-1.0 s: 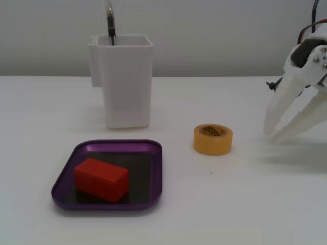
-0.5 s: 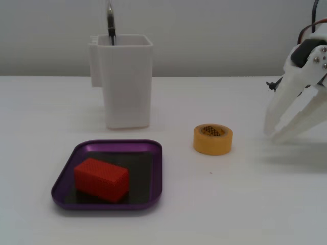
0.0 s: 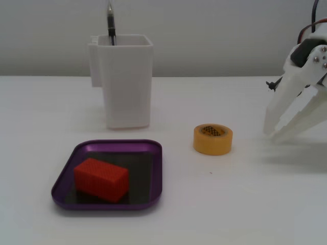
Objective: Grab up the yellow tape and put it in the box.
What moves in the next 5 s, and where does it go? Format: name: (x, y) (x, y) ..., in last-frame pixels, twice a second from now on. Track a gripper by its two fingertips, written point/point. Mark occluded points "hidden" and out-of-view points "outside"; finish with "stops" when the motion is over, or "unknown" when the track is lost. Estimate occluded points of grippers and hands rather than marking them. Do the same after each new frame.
yellow tape roll: (213, 139) (213, 139) (213, 139) (213, 139) (215, 127) (221, 98) (220, 44) (158, 90) (126, 135) (122, 143) (114, 160)
white robot gripper: (267, 134)/(272, 141) (251, 95)/(261, 106) (235, 92)/(251, 103) (219, 113)/(242, 119) (213, 117)/(238, 123) (223, 94)/(240, 105) (225, 45)/(239, 60) (164, 92)/(179, 109) (132, 137)/(149, 150) (128, 145)/(145, 157) (119, 134)/(144, 141)

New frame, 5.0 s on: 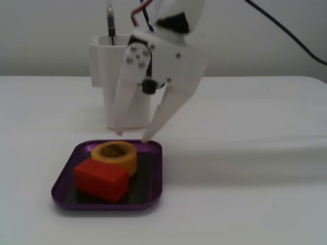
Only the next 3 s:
white robot gripper: (119, 134)/(144, 141) outside (257, 57)/(279, 69) (254, 121)/(271, 134) (259, 130)/(276, 141) (265, 135)/(276, 142) (269, 138)/(275, 142)

